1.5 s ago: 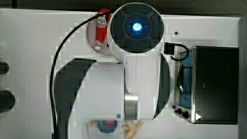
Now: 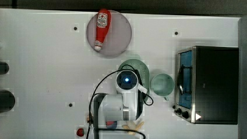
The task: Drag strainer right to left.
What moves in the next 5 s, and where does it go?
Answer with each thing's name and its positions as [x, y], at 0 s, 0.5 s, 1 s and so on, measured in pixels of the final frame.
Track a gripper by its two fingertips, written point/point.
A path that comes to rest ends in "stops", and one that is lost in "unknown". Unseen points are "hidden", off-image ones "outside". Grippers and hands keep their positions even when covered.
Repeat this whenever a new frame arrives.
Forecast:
green oval strainer: [134, 82] [133, 82] [131, 82] [124, 82] [111, 83] [96, 83] [82, 83] [70, 84] [62, 84] [48, 84] [48, 84]
gripper: [128, 98]/[124, 83] [124, 86]/[122, 71] [120, 91]/[118, 76] [112, 90]/[110, 75] [98, 88]/[97, 73] [85, 89]/[86, 74] [69, 90]/[69, 74] [57, 88]/[58, 73] [50, 87]/[52, 72] [37, 89]/[39, 74] [50, 93]/[47, 76]

